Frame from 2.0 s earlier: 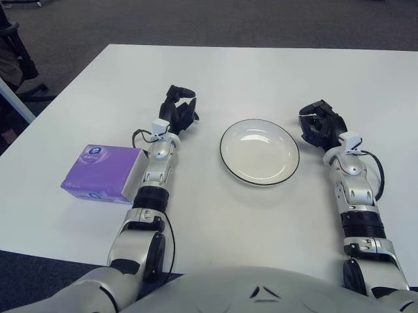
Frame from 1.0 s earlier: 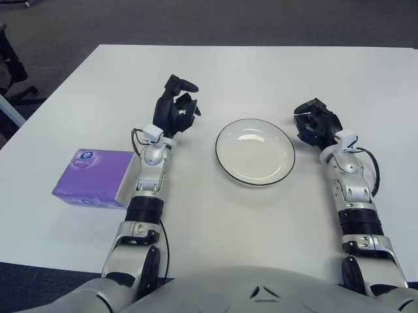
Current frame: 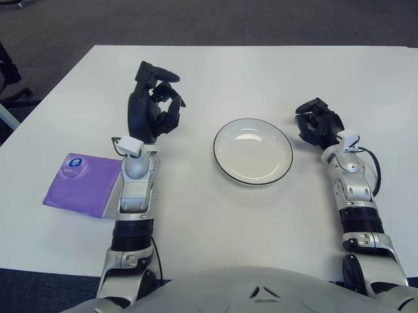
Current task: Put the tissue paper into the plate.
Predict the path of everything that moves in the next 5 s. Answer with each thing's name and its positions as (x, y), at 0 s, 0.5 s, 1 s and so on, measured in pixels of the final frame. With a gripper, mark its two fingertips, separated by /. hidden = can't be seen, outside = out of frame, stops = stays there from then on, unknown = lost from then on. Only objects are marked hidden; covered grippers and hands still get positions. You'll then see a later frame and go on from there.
purple tissue pack: (87, 185) (80, 189) (72, 195) (72, 195) (71, 195) (70, 196) (69, 196) (70, 196) stops
left robot gripper: (179, 96)/(179, 80) (157, 87)/(155, 70) (148, 86)/(145, 67) (133, 84)/(136, 65) (142, 70)/(145, 52) (152, 56)/(155, 38) (161, 42)/(164, 24) (150, 33)/(152, 14) (139, 23)/(141, 4) (105, 16)/(108, 2) (85, 23)/(85, 16)
right robot gripper: (296, 117)/(296, 112) (298, 116)/(298, 111) (298, 116)/(298, 111) (298, 116)/(298, 111) (300, 114)/(300, 108) (301, 111)/(301, 106) (302, 109)/(303, 104) stops

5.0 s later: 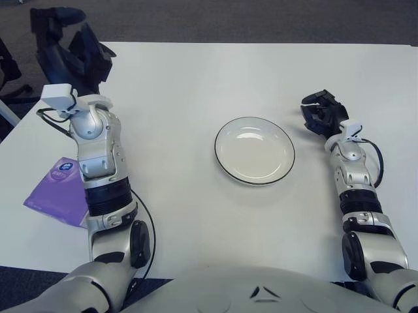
left robot gripper: (85, 23)/(85, 16) (78, 36)/(80, 32) (80, 49)/(89, 50) (83, 62)/(97, 68) (101, 65)/(121, 72) (130, 64)/(150, 72) (158, 61)/(179, 68) (168, 60)/(179, 54) (173, 60)/(171, 38) (151, 66)/(145, 45) (128, 71)/(119, 52)

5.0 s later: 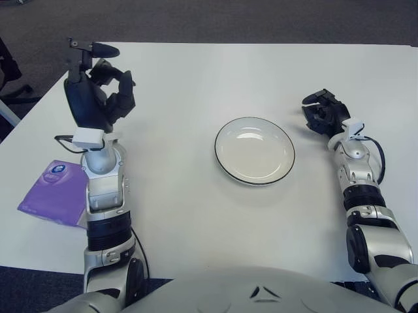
purple tissue pack: (65, 195) (55, 204) (45, 213) (36, 220) (34, 223) (33, 223) (37, 216) (44, 208) stops
left robot gripper: (128, 71)/(119, 52) (113, 72)/(98, 49) (98, 73)/(77, 47) (85, 74)/(57, 44) (78, 77)/(39, 42) (73, 77)/(30, 43) (79, 102)/(45, 85) (41, 107)/(25, 118) (13, 110)/(7, 117) (5, 117)/(2, 124) (1, 124)/(1, 136)
right robot gripper: (303, 107)/(302, 102) (299, 104)/(298, 100) (294, 102)/(293, 98) (290, 99)/(288, 96) (286, 98)/(284, 94) (282, 95)/(279, 91) (271, 91)/(268, 89) stops

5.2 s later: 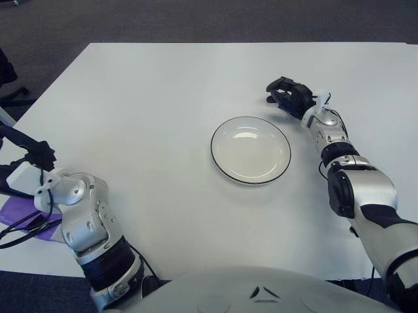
purple tissue pack: (44, 207) (50, 200) (56, 193) (61, 188) (61, 190) (60, 192) (61, 193) (56, 199) (51, 205) (52, 199) (61, 192)
left robot gripper: (0, 127)/(0, 141) (31, 118)/(38, 131) (63, 109)/(76, 121) (93, 100)/(111, 110) (116, 89)/(133, 98) (139, 79)/(156, 85) (162, 68)/(170, 68) (153, 66)/(136, 51) (132, 71)/(88, 42) (87, 106)/(31, 99) (30, 127)/(5, 152)
right robot gripper: (270, 92)/(266, 89) (272, 91)/(269, 89) (275, 91)/(271, 88) (276, 91)/(272, 88) (275, 91)/(271, 88) (274, 91)/(270, 89) (273, 91)/(269, 89) (272, 92)/(268, 89) (270, 92)/(266, 90) (261, 91)/(257, 89) (251, 90)/(247, 89)

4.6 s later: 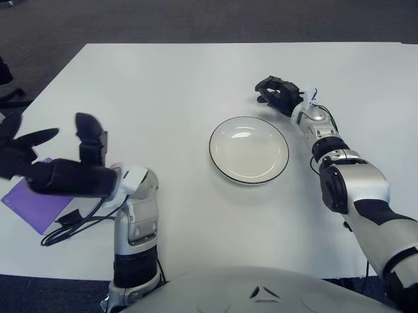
purple tissue pack: (52, 198) (63, 190) (62, 191) (60, 191) (61, 189) (72, 178) (86, 163) (118, 144) (147, 133) (170, 125) (182, 120)
left robot gripper: (78, 113)/(20, 112) (18, 130)/(2, 162) (20, 130)/(10, 154) (22, 129)/(17, 146) (20, 129)/(24, 139) (18, 124)/(32, 133) (31, 113)/(51, 122) (72, 93)/(100, 101) (118, 75)/(142, 86) (152, 63)/(173, 77) (181, 62)/(196, 76)
right robot gripper: (259, 91)/(255, 89) (250, 90)/(245, 89) (250, 90)/(246, 89) (251, 91)/(247, 90) (254, 91)/(249, 91) (259, 91)/(255, 90) (264, 91)/(259, 90) (269, 91)/(265, 90) (272, 92)/(268, 90) stops

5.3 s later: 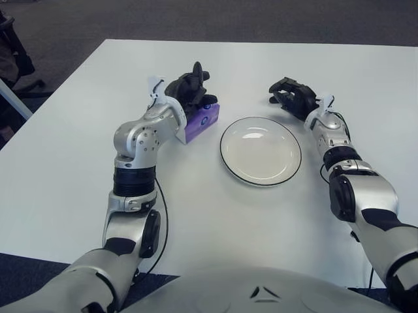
left robot gripper: (198, 62)/(209, 75) (207, 63)/(214, 74) (216, 81)/(213, 76) (223, 103)/(219, 76) (226, 119)/(220, 81) (211, 114)/(197, 73) (201, 107)/(181, 66) (202, 104)/(178, 65) (205, 102)/(178, 64) (216, 105)/(191, 67) (223, 108)/(199, 70)

